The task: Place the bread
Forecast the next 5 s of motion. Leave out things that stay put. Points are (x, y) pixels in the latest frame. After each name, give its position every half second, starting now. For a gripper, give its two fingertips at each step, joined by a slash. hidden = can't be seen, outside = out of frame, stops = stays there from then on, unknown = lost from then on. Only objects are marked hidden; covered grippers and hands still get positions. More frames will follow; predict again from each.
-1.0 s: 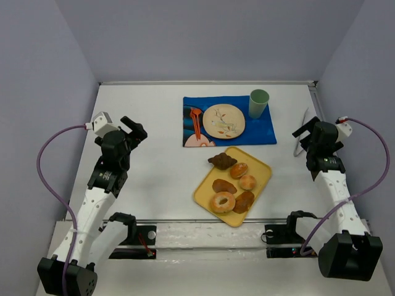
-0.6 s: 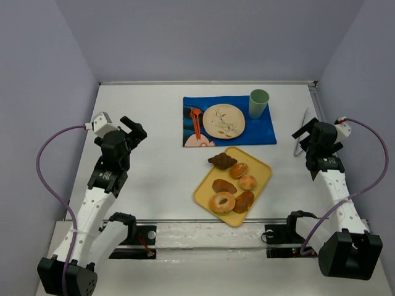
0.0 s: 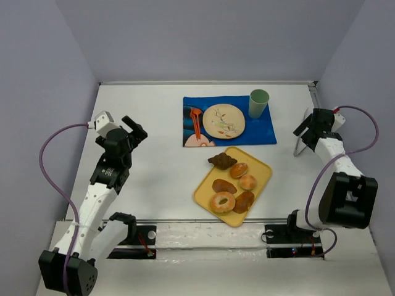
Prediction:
metal tongs: (307, 133) (307, 133) (309, 133) (298, 134) (259, 140) (257, 159) (258, 164) (256, 168) (257, 165) (260, 157) (253, 133)
oval golden bread roll: (239, 170) (239, 170) (239, 170) (239, 170) (239, 170) (239, 170) (239, 170) (239, 170) (237, 169) (240, 159) (233, 129)
robot's right gripper: (302, 135)/(318, 148) (297, 135)/(312, 146) (305, 136)/(309, 138) (305, 130)/(307, 132) (255, 144)/(257, 144) (253, 163)/(261, 163) (254, 168)/(264, 169) (253, 171)/(264, 173) (254, 170)/(258, 171) (257, 160)/(262, 160) (248, 132)/(252, 133)

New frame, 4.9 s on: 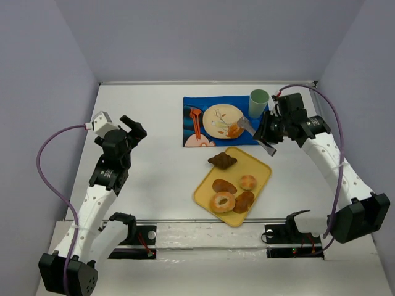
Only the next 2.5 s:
metal tongs: (256, 135) (240, 126) (261, 119) (292, 115) (304, 148) (299, 163)
oval golden bread roll: (235, 130) (224, 124) (225, 121) stops
robot's right gripper: (253, 138)/(257, 139) (237, 129)/(242, 130) (242, 117)/(249, 119) (288, 115)/(296, 119) (296, 154)/(308, 161) (297, 155)/(315, 168)

